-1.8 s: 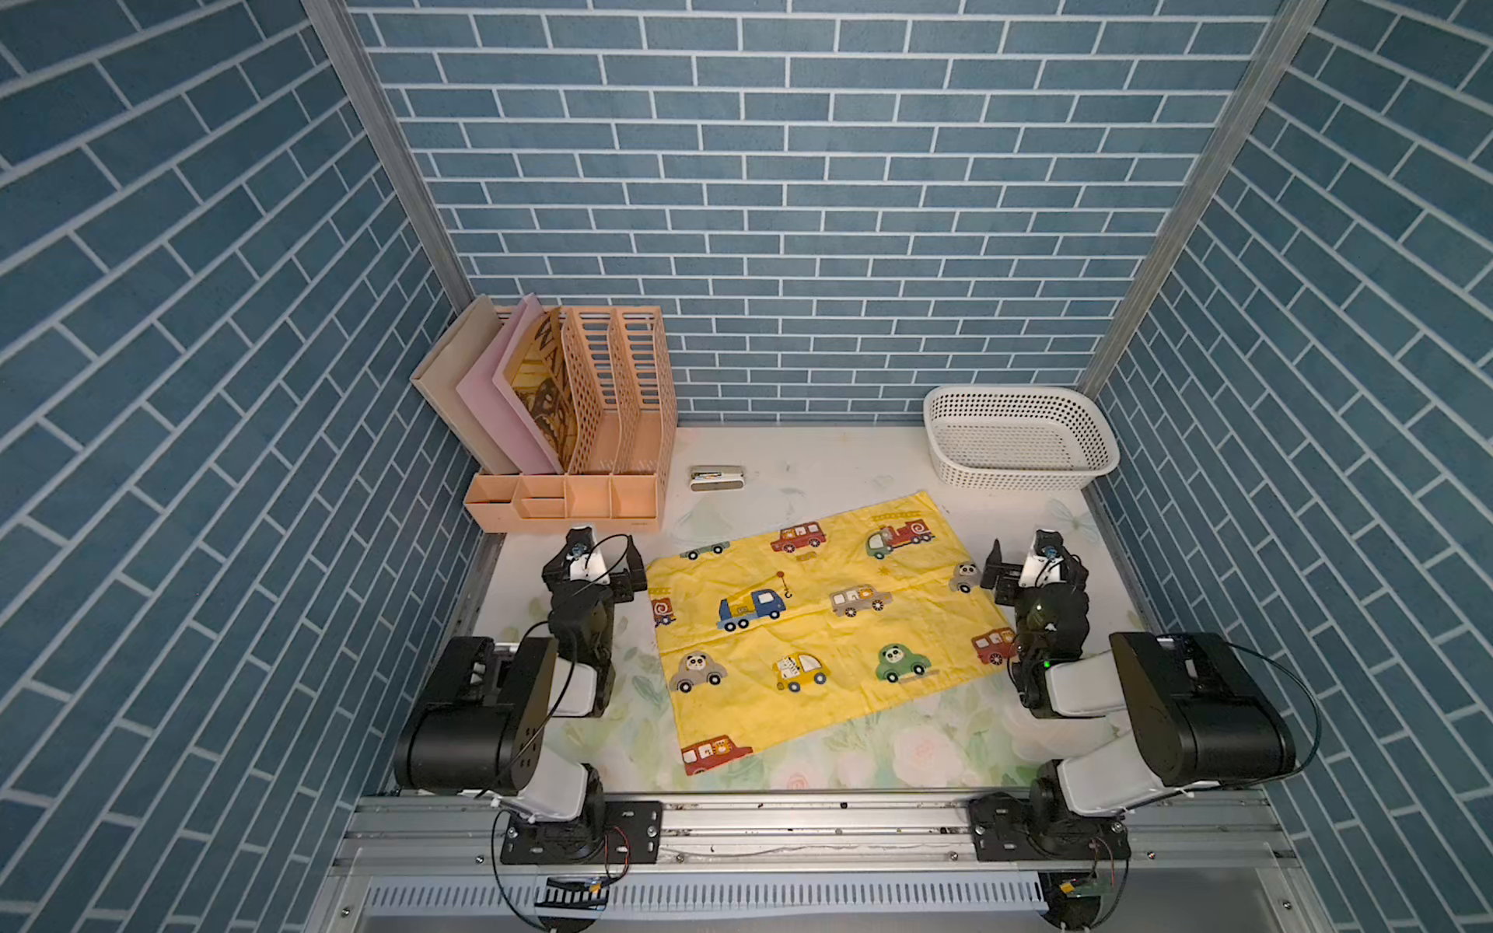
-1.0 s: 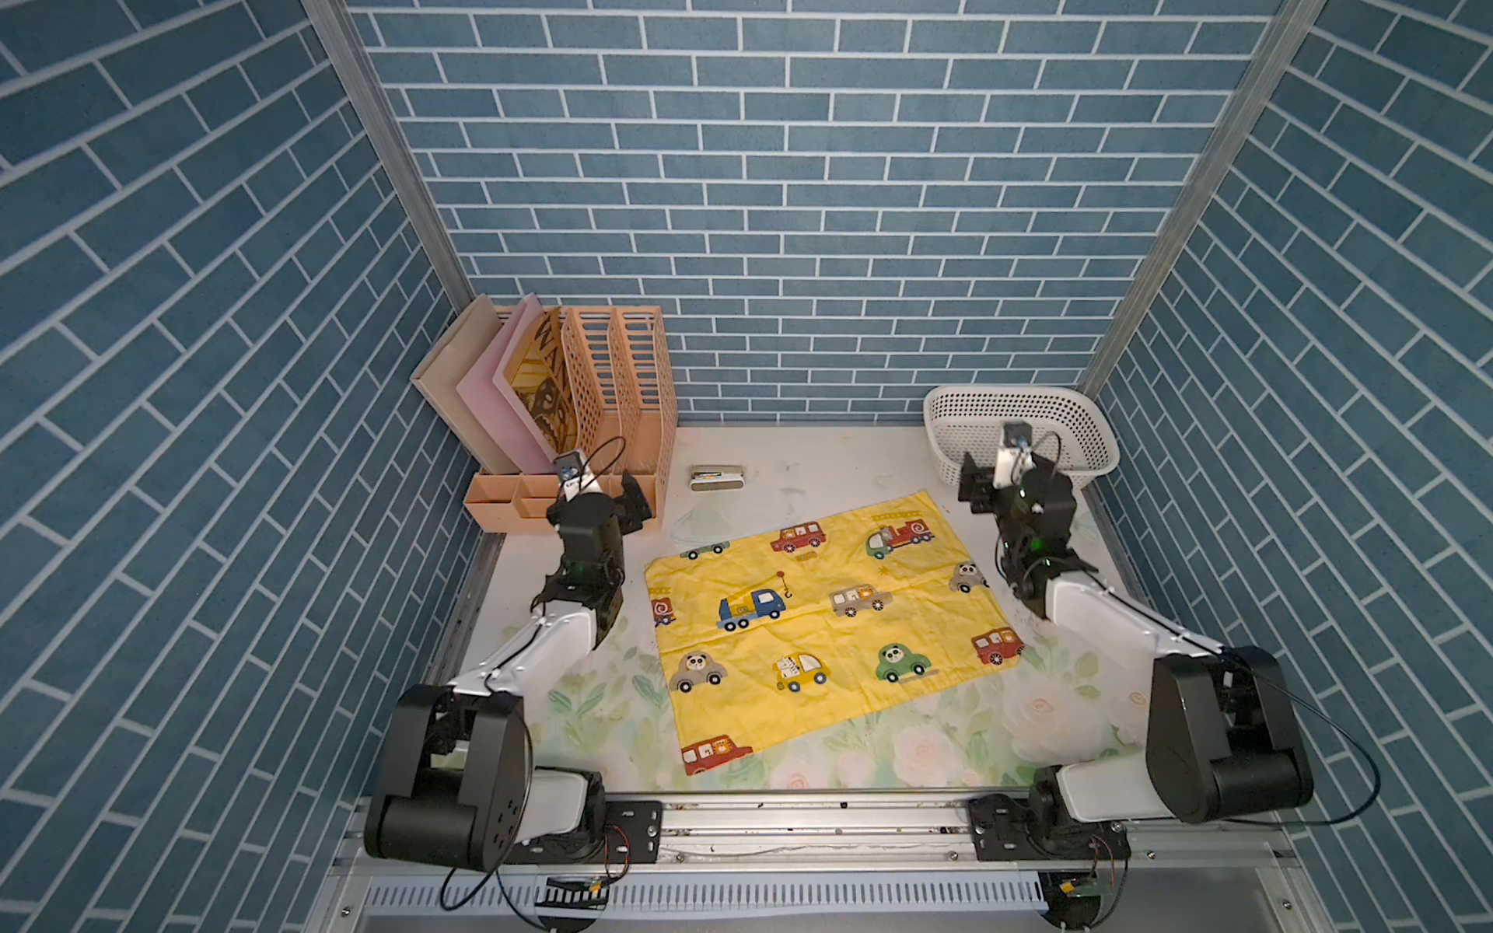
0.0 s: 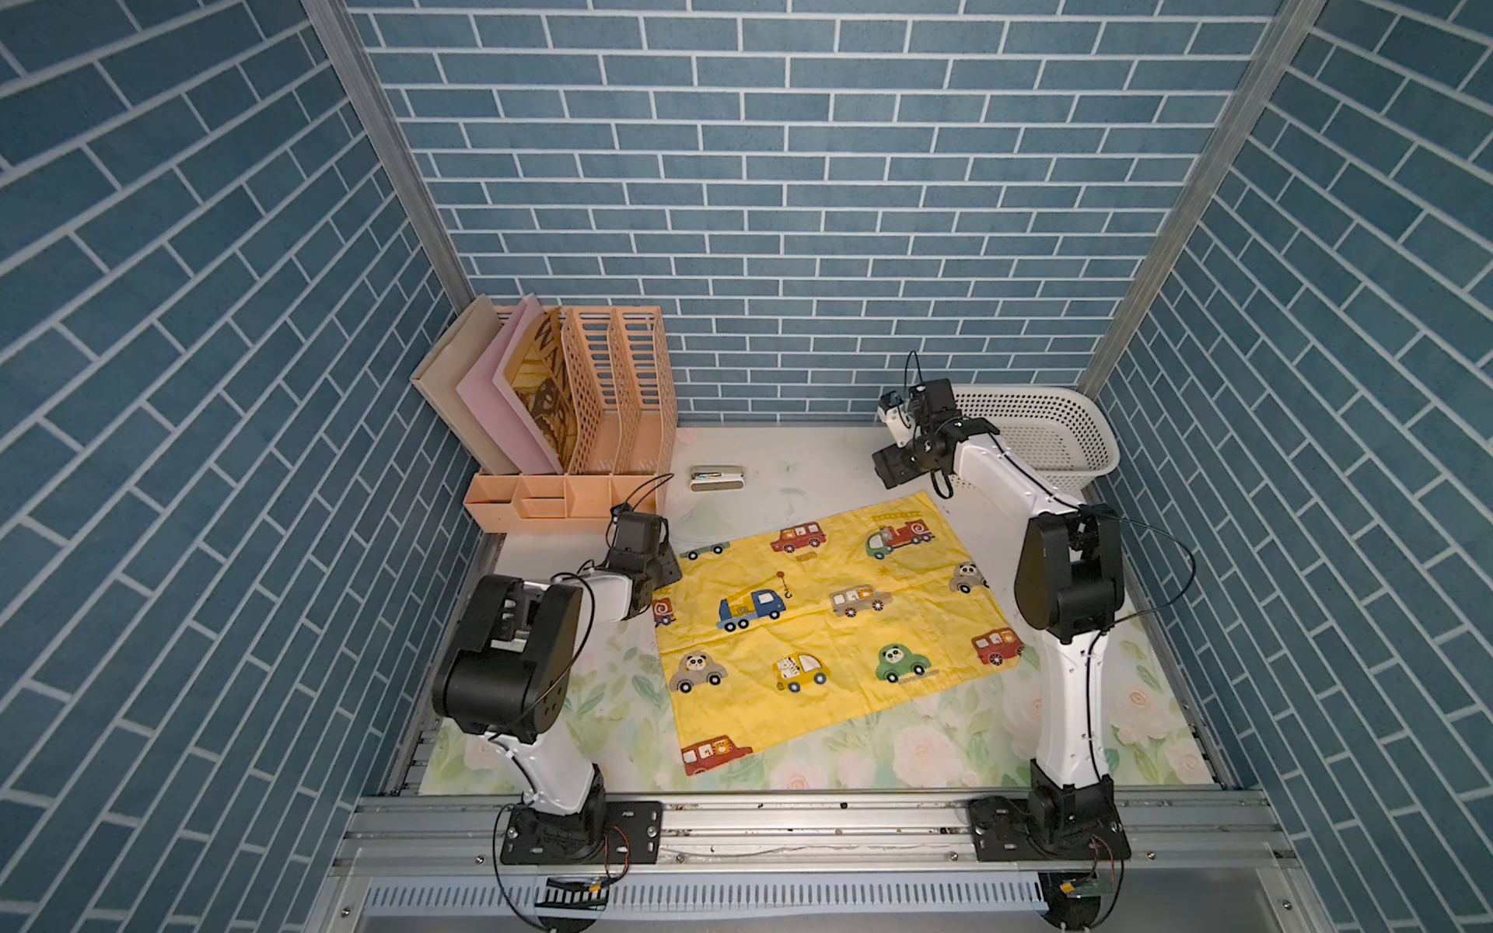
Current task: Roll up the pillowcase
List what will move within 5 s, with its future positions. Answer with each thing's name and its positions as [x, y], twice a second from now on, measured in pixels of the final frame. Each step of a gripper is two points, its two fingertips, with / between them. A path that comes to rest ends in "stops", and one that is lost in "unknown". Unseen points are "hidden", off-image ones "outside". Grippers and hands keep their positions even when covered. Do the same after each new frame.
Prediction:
yellow vehicle-print pillowcase: [821, 625] [812, 625] [784, 623] [782, 623] [779, 618] [773, 548] [779, 555] [788, 565] [796, 573] stops
robot's left gripper: [644, 568]/[670, 558] [642, 567]/[643, 567] [614, 563]/[615, 563] [613, 565]/[613, 565] [607, 557]/[608, 557] [609, 499]/[609, 499] [618, 539]/[619, 539] [633, 588]/[633, 588] [615, 617]/[652, 606] [630, 565]/[671, 555] [685, 580]/[698, 580]
robot's right gripper: [878, 470]/[916, 452] [889, 473]/[927, 457] [873, 496]/[906, 481] [868, 492]/[878, 488] [883, 487]/[884, 486] [898, 413]/[899, 412] [915, 463]/[916, 462] [932, 483]/[934, 483] [940, 517]/[956, 514] [936, 480]/[963, 476] [869, 526]/[870, 526]

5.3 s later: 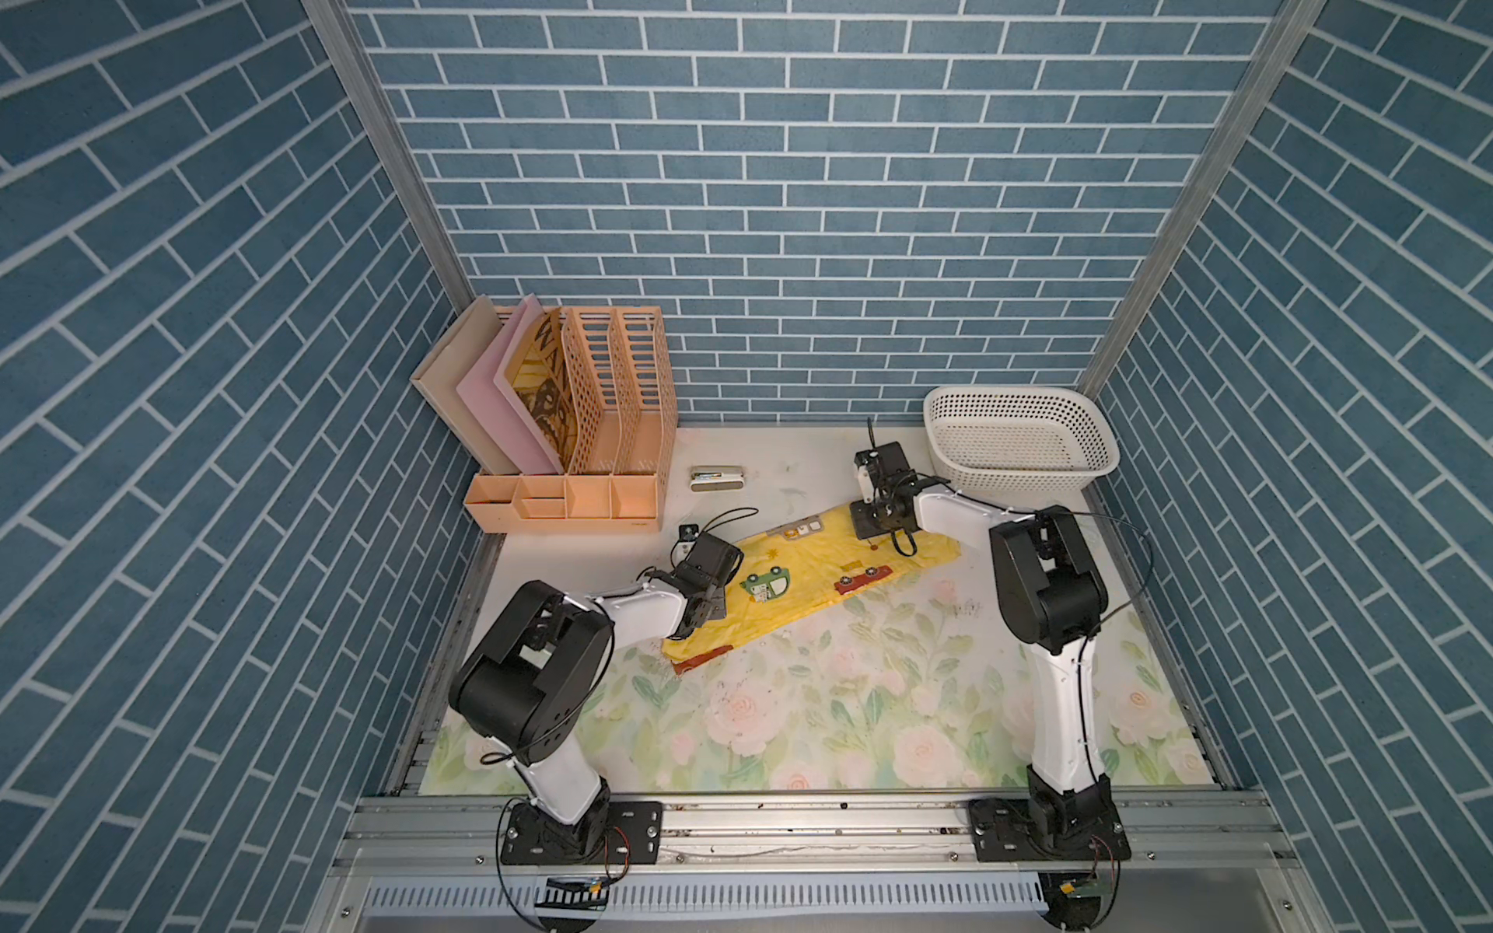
yellow vehicle-print pillowcase: [802, 574] [816, 572] [821, 571] [821, 571] [821, 571] [822, 573] [825, 578] [824, 585] stops
robot's left gripper: [688, 598]/[700, 597] [761, 633]/[773, 635] [792, 626]/[809, 630] [768, 646]/[781, 650] [731, 634]/[746, 635] [720, 631]/[735, 631] [735, 635]/[750, 637] [761, 660]/[776, 670] [772, 666]/[808, 718] [786, 689]/[815, 740] [798, 706]/[812, 730]
robot's right gripper: [865, 519]/[866, 519] [825, 491]/[826, 491] [816, 499]/[825, 495] [830, 601]/[837, 596] [794, 709]/[809, 670] [789, 694]/[794, 678] [799, 700]/[799, 698] stops

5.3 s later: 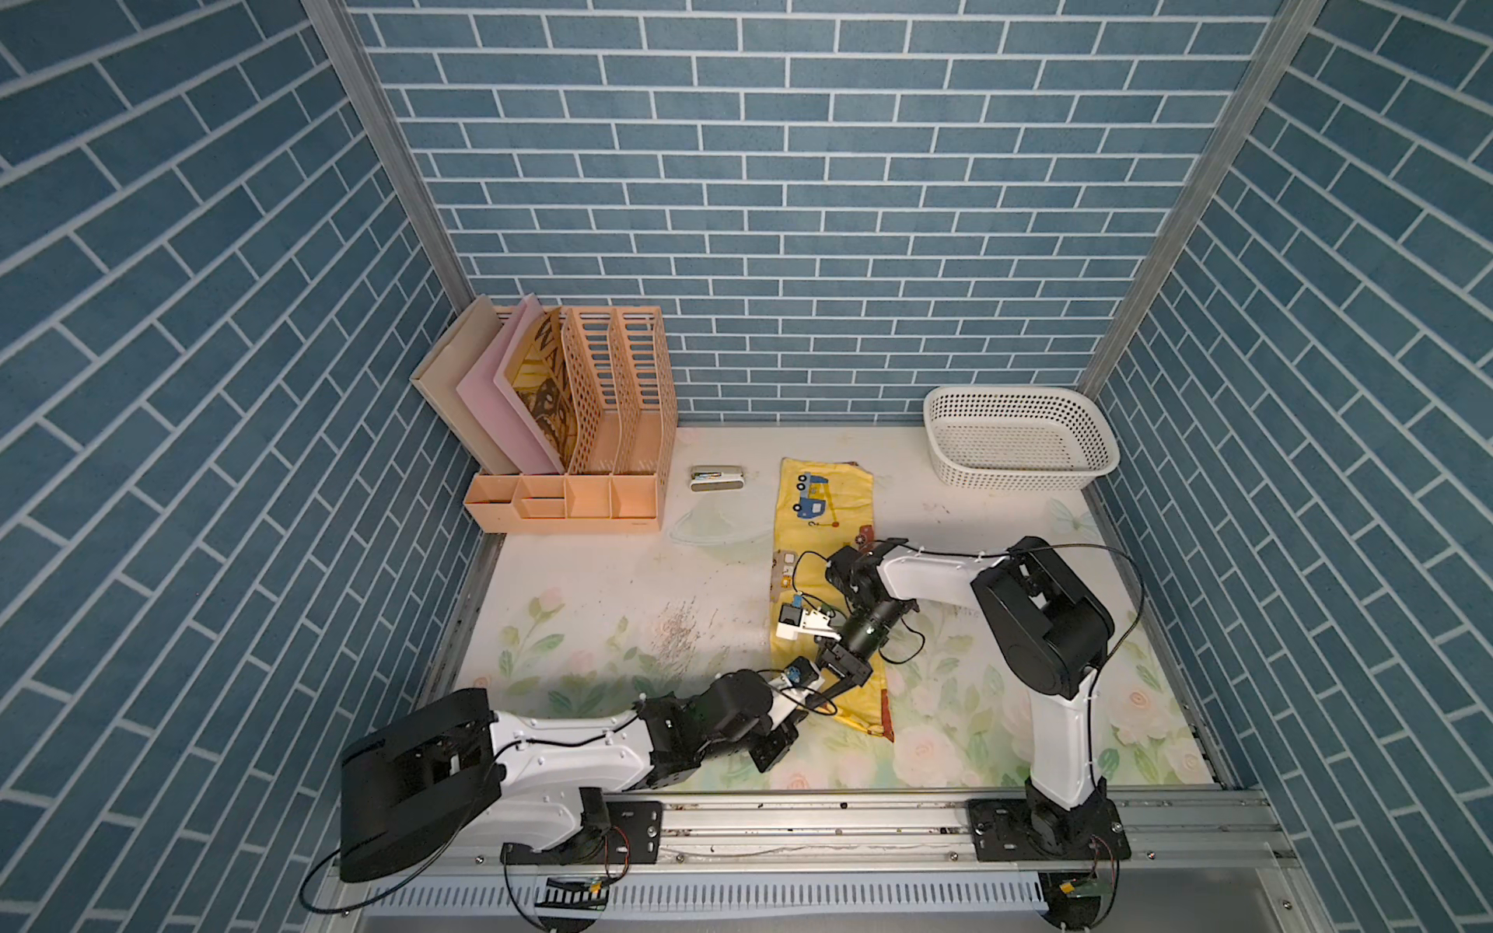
robot's left gripper: [805, 713]/[806, 716] [811, 689]/[812, 690] [812, 695]/[813, 696] [787, 711]/[788, 712] [791, 692]/[791, 692] [789, 694]/[790, 694] [779, 692]/[779, 693] [768, 652]/[777, 658] [770, 664]/[776, 668] [779, 670]/[787, 679] [793, 667]/[822, 706]
robot's right gripper: [810, 708]/[810, 707] [827, 677]/[840, 620] [826, 706]/[840, 643] [814, 717]/[824, 668] [822, 710]/[834, 653] [823, 703]/[828, 674] [820, 686]/[821, 684] [847, 675]/[847, 674] [834, 663]/[835, 662] stops

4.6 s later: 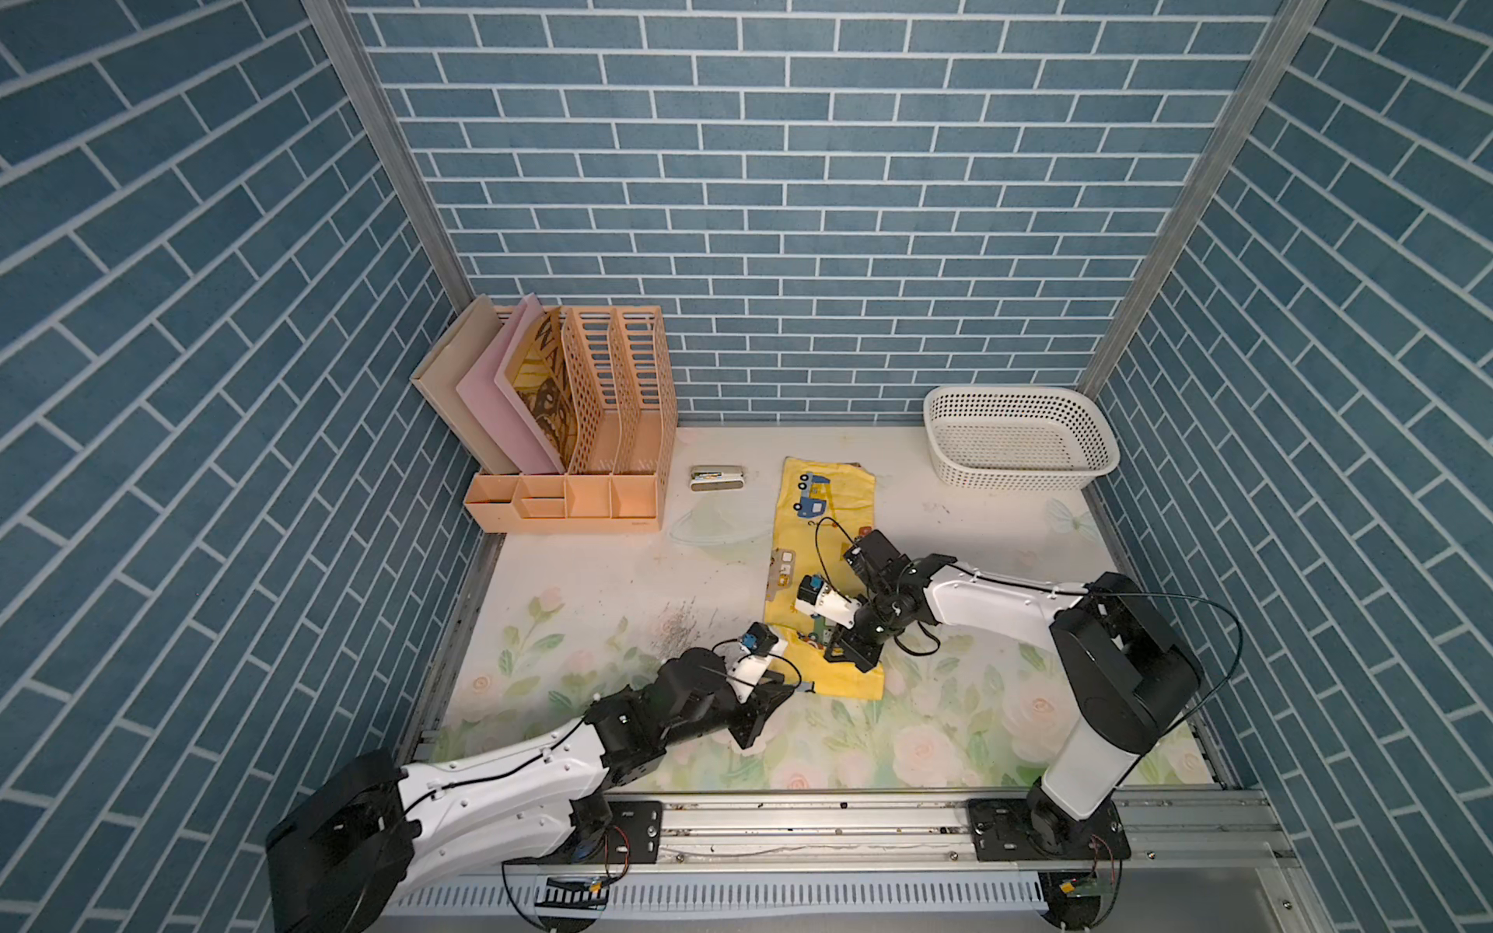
yellow vehicle-print pillowcase: [826, 578] [826, 578] [826, 578] [828, 578] [837, 587] [845, 596] stops
robot's left gripper: [785, 680]/[793, 691] [795, 663]/[826, 706] [812, 658]/[833, 687] [824, 673]/[824, 674] [866, 668]/[866, 669] [866, 677]/[866, 677] [789, 635]/[789, 635] [830, 621]/[831, 622] [849, 724]/[850, 725] [857, 721]/[857, 722] [851, 677]/[852, 678]
robot's right gripper: [828, 658]/[829, 657] [829, 655]/[829, 653] [836, 643]/[837, 641] [829, 637]/[850, 602] [861, 586]/[902, 548] [869, 586]/[911, 549] [878, 592]/[919, 544] [886, 582]/[930, 541] [924, 553]/[981, 524] stops

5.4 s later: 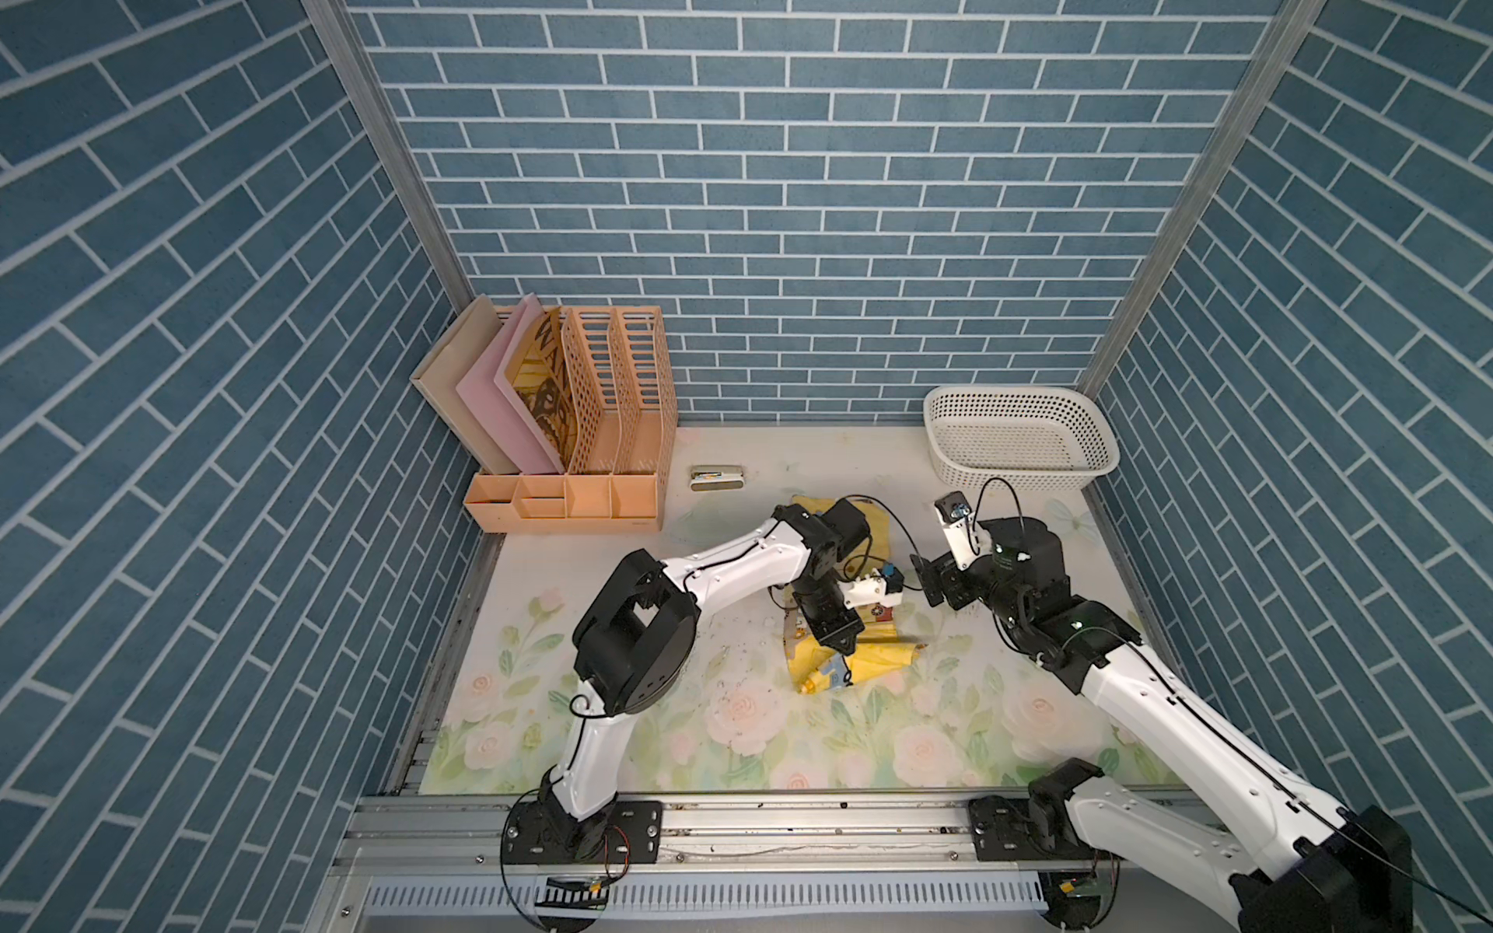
robot's left gripper: [850, 651]/[851, 652] [835, 633]/[844, 649] [783, 561]/[805, 580] [815, 650]/[839, 672] [811, 581]/[829, 596] [766, 586]/[787, 596] [768, 573]/[791, 584] [778, 581]/[801, 593] [796, 582]/[806, 586] [815, 543]/[818, 544] [811, 530]/[811, 530]
robot's right gripper: [914, 557]/[968, 527] [910, 560]/[963, 529] [849, 613]/[887, 558] [942, 537]/[1006, 508] [892, 558]/[898, 555] [839, 539]/[840, 539] [810, 473]/[811, 472] [850, 499]/[867, 490] [857, 633]/[882, 613] [850, 644]/[875, 619] [850, 625]/[875, 601]

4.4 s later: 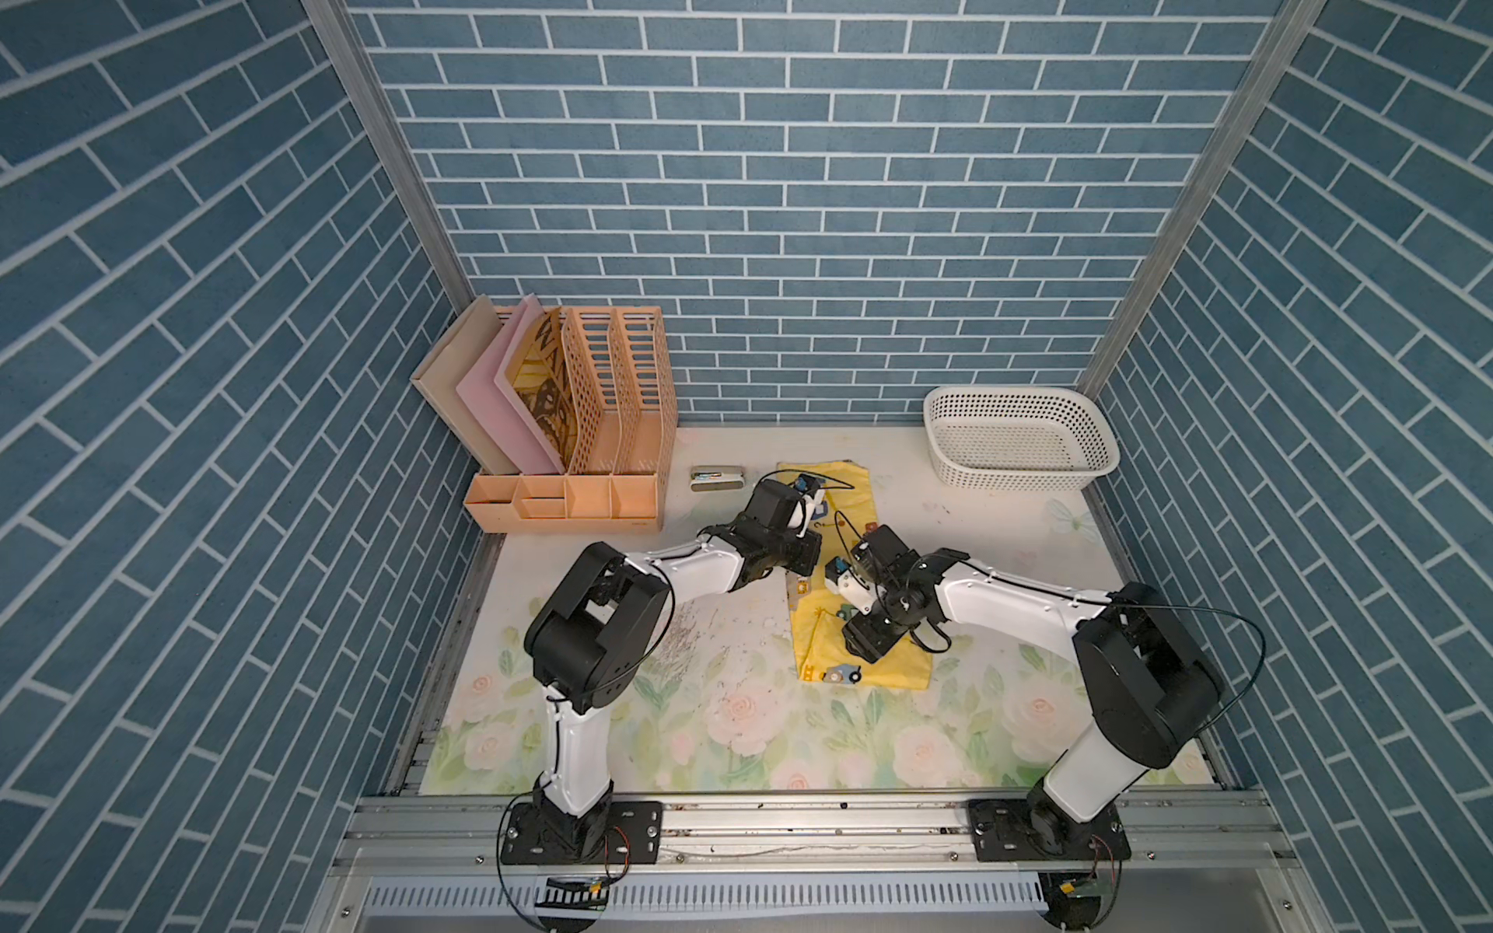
robot's left gripper: [815, 541]/[819, 543] [812, 536]/[813, 537] [808, 514]/[809, 515] [808, 514]/[809, 515] [808, 514]/[809, 514] [808, 514]/[809, 514] [804, 514]/[810, 517] [775, 520]/[783, 522] [745, 569]/[747, 570] [726, 608]/[732, 610] [755, 666]/[763, 671]
robot's right gripper: [850, 649]/[874, 625] [848, 626]/[874, 602] [843, 630]/[866, 606] [847, 620]/[848, 618] [827, 617]/[828, 616] [810, 692]/[811, 690] [802, 712]/[802, 711] [814, 730]/[815, 729] [813, 731]/[814, 729] [807, 688]/[807, 687] [817, 674]/[817, 673]

